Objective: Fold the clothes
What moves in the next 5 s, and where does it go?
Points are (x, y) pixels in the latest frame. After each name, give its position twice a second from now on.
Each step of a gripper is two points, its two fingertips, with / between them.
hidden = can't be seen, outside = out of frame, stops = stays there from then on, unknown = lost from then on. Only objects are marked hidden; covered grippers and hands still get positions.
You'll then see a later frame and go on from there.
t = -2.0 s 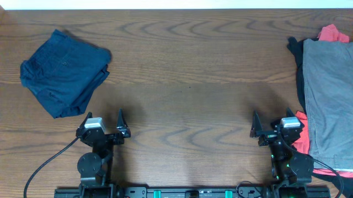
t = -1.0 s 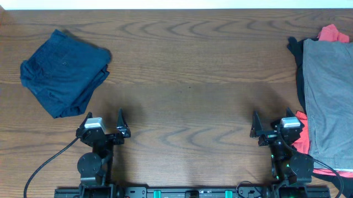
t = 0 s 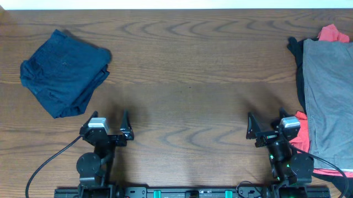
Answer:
grey shorts: (330, 105) (330, 105) (330, 105) (330, 105) (330, 105) (330, 105) (330, 105) (330, 105) (330, 102) (333, 94) (330, 98)
red garment: (323, 113) (323, 113) (323, 113) (323, 113) (323, 113) (323, 113) (323, 113) (323, 113) (323, 111) (324, 102) (323, 103)
robot's right gripper: (250, 112)/(279, 108) (251, 109)/(280, 105) (250, 97)/(279, 95) (291, 103)/(321, 114) (306, 122)/(328, 135) (313, 125)/(322, 130) (318, 119)/(327, 125) (317, 118)/(327, 124) (318, 126)/(318, 126) (334, 100)/(336, 101) (323, 101)/(334, 106)

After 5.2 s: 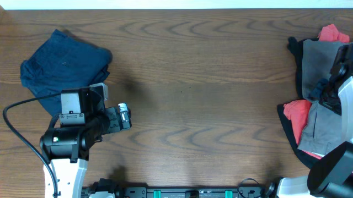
grey shorts: (329, 100) (330, 98) (328, 97) (302, 100) (265, 99) (248, 98) (247, 98) (247, 98) (234, 97) (213, 93) (211, 90)
red garment: (323, 103) (323, 103) (323, 103) (324, 103) (319, 103) (308, 107) (306, 107) (306, 107) (305, 107) stops
black garment: (309, 104) (309, 104) (309, 104) (310, 104) (308, 104) (299, 106) (296, 106) (293, 107) (291, 106) (288, 105) (287, 105)
robot's left gripper: (102, 117)/(130, 112) (102, 117)/(130, 112) (102, 117)/(130, 112) (102, 117)/(130, 112) (102, 117)/(130, 112) (108, 112)/(134, 106) (126, 111)/(148, 102) (150, 109)/(171, 107) (163, 114)/(163, 114) (97, 67)/(124, 59) (142, 124)/(165, 119)
robot's right gripper: (318, 100)/(336, 109) (307, 111)/(320, 119) (328, 94)/(328, 94) (241, 84)/(241, 84) (163, 86)/(173, 81) (217, 70)/(246, 69) (274, 83)/(304, 94) (277, 87)/(308, 99) (277, 87)/(308, 99) (278, 87)/(309, 99) (287, 100)/(318, 113)

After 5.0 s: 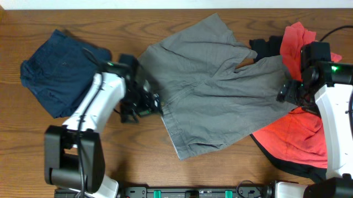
grey shorts: (211, 90) (202, 89) (193, 89) (189, 89) stops
red garment: (302, 107) (302, 107) (302, 107) (305, 107) (312, 106) (319, 105) (325, 110) (329, 120) stops
black garment: (287, 105) (287, 105) (287, 105) (290, 105) (297, 106) (304, 107) (310, 110) (316, 114) stops
robot's left gripper: (142, 124)/(165, 119) (178, 143)/(191, 142) (145, 139)/(145, 139) (122, 139)/(136, 130) (134, 137)/(148, 130) (137, 136)/(151, 130) (137, 136)/(151, 130) (133, 140)/(155, 130) (126, 143)/(150, 131) (129, 158)/(147, 141) (135, 156)/(145, 142)
robot's right gripper: (287, 100)/(318, 113) (285, 105)/(316, 117) (287, 105)/(318, 118) (290, 103)/(290, 103) (278, 109)/(278, 109) (322, 107)/(322, 107) outside (309, 92)/(309, 92) (296, 98)/(296, 98) (258, 117)/(281, 135) (246, 129)/(262, 151)

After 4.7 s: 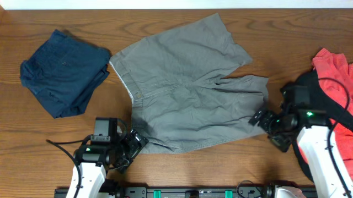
grey shorts: (189, 90) (189, 90) (190, 91) (190, 92) (198, 93) (207, 95) (207, 88) (199, 81) (193, 81) (191, 81) (198, 88)
robot's left gripper: (133, 158)/(148, 141) (137, 155)/(145, 142) (140, 149)/(140, 148) (139, 150)/(140, 150) (144, 155)/(144, 155) (143, 148)/(143, 148) (134, 121)/(134, 121) (127, 103)/(127, 103) (109, 102)/(121, 81) (109, 105)/(124, 86) (124, 115)/(139, 97)
robot's right gripper: (249, 123)/(270, 141) (248, 128)/(262, 151) (251, 130)/(259, 150) (256, 140)/(256, 140) (271, 131)/(271, 131) (297, 116)/(297, 116) (289, 67)/(289, 67) (249, 34)/(249, 34) (234, 34)/(255, 44) (254, 61)/(275, 74) (235, 76)/(251, 83)

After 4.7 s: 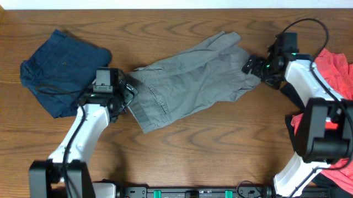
grey shorts: (191, 81) (204, 92) (217, 99) (220, 99) stops
robot's left gripper: (117, 109)/(132, 91) (124, 121)/(140, 105) (126, 131)/(143, 119) (131, 94)/(147, 86) (149, 81)/(164, 76) (149, 96)/(150, 96) (142, 108)/(145, 106) (138, 124)/(146, 117) (137, 132)/(154, 121) (147, 128)/(164, 118) (160, 124)/(160, 124)
robot's right gripper: (243, 69)/(263, 81) (248, 93)/(248, 93) (278, 112)/(280, 113) (267, 89)/(294, 102) (260, 92)/(287, 104) (259, 80)/(284, 92) (261, 83)/(263, 84) (246, 60)/(249, 61) (239, 57)/(246, 61) (250, 67)/(260, 70) (244, 76)/(244, 76)

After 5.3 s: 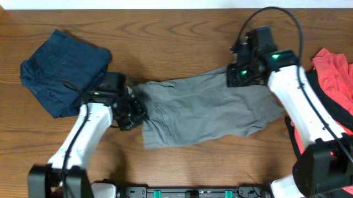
grey shorts: (206, 107) (187, 108) (174, 110) (175, 110) (183, 110) (190, 111) (193, 113) (195, 114) (196, 114) (196, 114) (196, 107)
robot's left gripper: (147, 118)/(147, 118) (143, 103)/(144, 103) (137, 90)/(138, 89) (134, 93)/(135, 93) (154, 89)/(154, 89) (190, 91)/(191, 91) (206, 96)/(207, 96) (200, 91)/(215, 86) (156, 66)/(170, 62) (158, 92)/(171, 87) (151, 115)/(162, 111)
robot's right gripper: (225, 80)/(225, 80) (179, 112)/(179, 112) (155, 122)/(155, 122) (199, 96)/(199, 96) (222, 113)/(222, 113) (222, 118)/(222, 118) (222, 118)/(222, 118) (234, 126)/(234, 126) (240, 90)/(240, 90) (214, 130)/(214, 130) (222, 123)/(224, 123)

